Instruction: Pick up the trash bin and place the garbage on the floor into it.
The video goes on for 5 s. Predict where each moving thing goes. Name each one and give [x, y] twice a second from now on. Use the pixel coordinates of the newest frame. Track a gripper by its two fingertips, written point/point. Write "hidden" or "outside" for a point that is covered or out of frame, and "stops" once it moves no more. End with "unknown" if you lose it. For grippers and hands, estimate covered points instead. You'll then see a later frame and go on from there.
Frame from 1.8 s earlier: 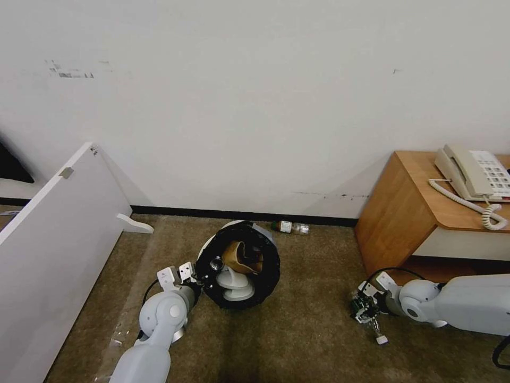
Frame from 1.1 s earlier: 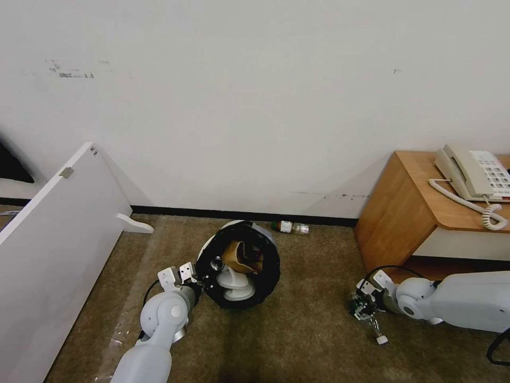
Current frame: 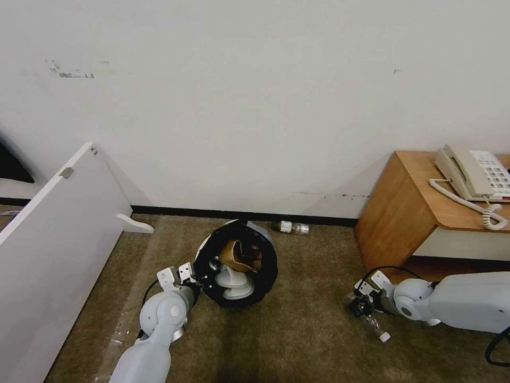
trash bin with black liner: [236, 264] [234, 264] [236, 265] [231, 265] [232, 267] [239, 273] [253, 274] [268, 274] [282, 272] [286, 272] [288, 272]
clear bottle with green label and white cap: [367, 316] [367, 310] [377, 294] [364, 266] [344, 237] [331, 207] [312, 211] [290, 223] [284, 235] [286, 241] [290, 246]
robot's left gripper: [210, 278]/[210, 278] [209, 281]/[209, 281] [208, 278]/[208, 278] [201, 275]/[201, 275] [202, 278]/[202, 278] [208, 284]/[208, 284] [222, 289]/[222, 289] [239, 290]/[239, 290] [254, 291]/[254, 291] [258, 291]/[258, 291] [260, 291]/[260, 291]
robot's right gripper: [357, 303]/[355, 305] [357, 297]/[354, 299] [370, 279]/[367, 281] [360, 250]/[357, 252] [340, 222]/[336, 224] [332, 187]/[329, 190] [310, 175]/[306, 179] [288, 206]/[285, 211] [281, 225]/[280, 230] [284, 232]/[282, 238] [287, 238]/[286, 243]

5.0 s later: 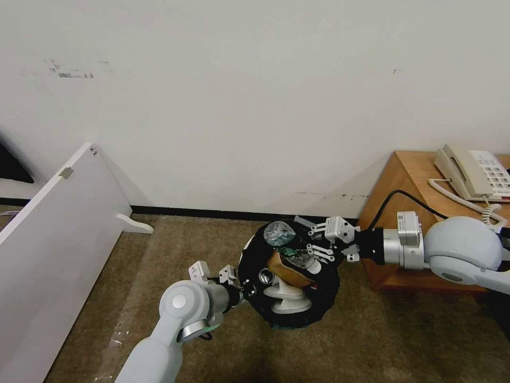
trash bin with black liner: [288, 272] [290, 271] [290, 267] [287, 268] [286, 268] [285, 268] [285, 268] [283, 267] [280, 267] [276, 268] [267, 269]
clear bottle with green label and white cap: [290, 246] [277, 265] [279, 269] [277, 268] [279, 266] [279, 265] [275, 265] [273, 263] [270, 263] [267, 264] [259, 266]
robot's left gripper: [260, 291]/[260, 291] [263, 290]/[263, 290] [264, 288]/[264, 288] [262, 289]/[262, 289] [258, 289]/[258, 289] [259, 289]/[259, 289] [260, 289]/[260, 289] [258, 288]/[258, 287] [256, 287]/[256, 287] [254, 286]/[254, 286] [243, 289]/[243, 289]
robot's right gripper: [287, 238]/[286, 243] [272, 257]/[272, 262] [275, 263]/[274, 268] [273, 262]/[272, 270] [271, 258]/[271, 266] [277, 253]/[276, 267] [280, 244]/[278, 276] [279, 243]/[277, 277] [287, 235]/[284, 270] [295, 233]/[291, 269] [293, 222]/[286, 262]

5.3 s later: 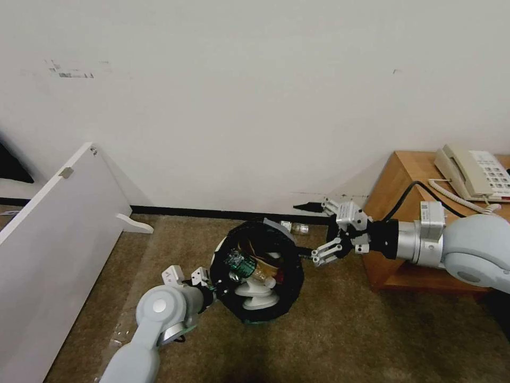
trash bin with black liner: [257, 271] [233, 266] [230, 272] [227, 279] [226, 282] [226, 283] [229, 286] [229, 287] stops
clear bottle with green label and white cap: [249, 268] [228, 263] [227, 272] [227, 280] [227, 285] [228, 286] [229, 288] [230, 289] stops
robot's left gripper: [232, 289]/[232, 289] [208, 284]/[208, 284] [198, 295]/[198, 295] [197, 300]/[197, 300] [194, 298]/[194, 298] [195, 298]/[195, 298] [195, 300]/[196, 300] stops
robot's right gripper: [297, 208]/[287, 249] [322, 200]/[305, 239] [355, 219]/[332, 254] [360, 240]/[332, 272] [360, 241]/[332, 273] [364, 243]/[335, 274] [364, 246]/[336, 278] stops

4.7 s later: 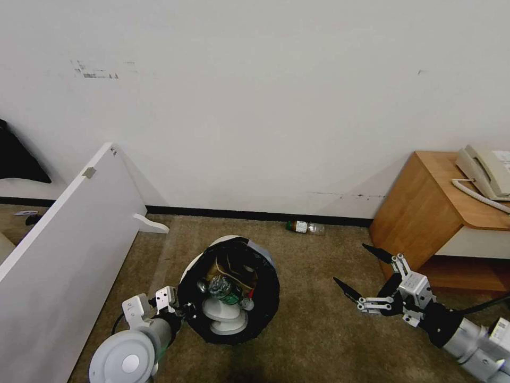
robot's right gripper: [366, 247]/[337, 280] [366, 246]/[337, 279] [366, 246]/[338, 278] [365, 246]/[337, 278] [366, 246]/[338, 278] [372, 250]/[344, 283] [379, 252]/[351, 285] [375, 258]/[347, 290] [368, 261]/[342, 295] stops

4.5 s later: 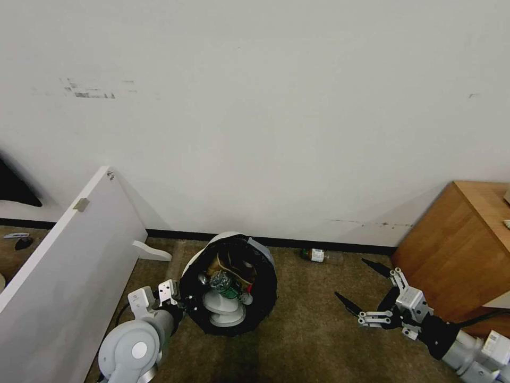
trash bin with black liner: [229, 283] [229, 284] [229, 284] [229, 284] [228, 284] [227, 284] [227, 285] [227, 291] stops
clear bottle with green label and white cap: [229, 286] [229, 287] [229, 287] [229, 287] [229, 288] [229, 287] [229, 288] [228, 295] [228, 300] [228, 298] [228, 296]

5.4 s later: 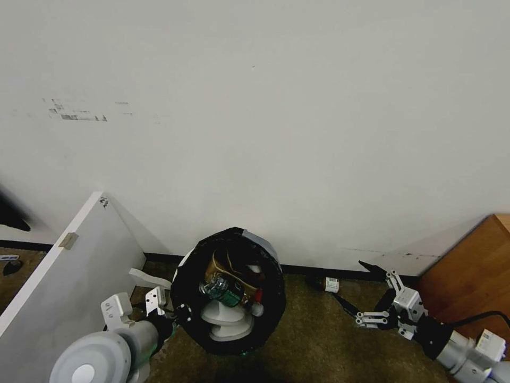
trash bin with black liner: [228, 291] [223, 295] [218, 298] [215, 297] [216, 296] [217, 295] [217, 292] stops
clear bottle with green label and white cap: [229, 294] [225, 297] [220, 299] [218, 297] [220, 296] [221, 295] [221, 292] stops
robot's left gripper: [195, 305]/[195, 305] [195, 314]/[195, 314] [187, 320]/[187, 320] [185, 322]/[185, 321] [186, 321]/[187, 321] [189, 320]/[189, 319] [189, 316]/[189, 315] [190, 315]/[190, 314] stops
robot's right gripper: [362, 263]/[336, 295] [362, 267]/[336, 299] [370, 260]/[344, 289] [367, 249]/[346, 275] [359, 271]/[340, 295] [362, 274]/[346, 297] [343, 277]/[331, 304] [332, 283]/[322, 311] [334, 283]/[325, 310] [335, 277]/[327, 303] [325, 270]/[316, 294]

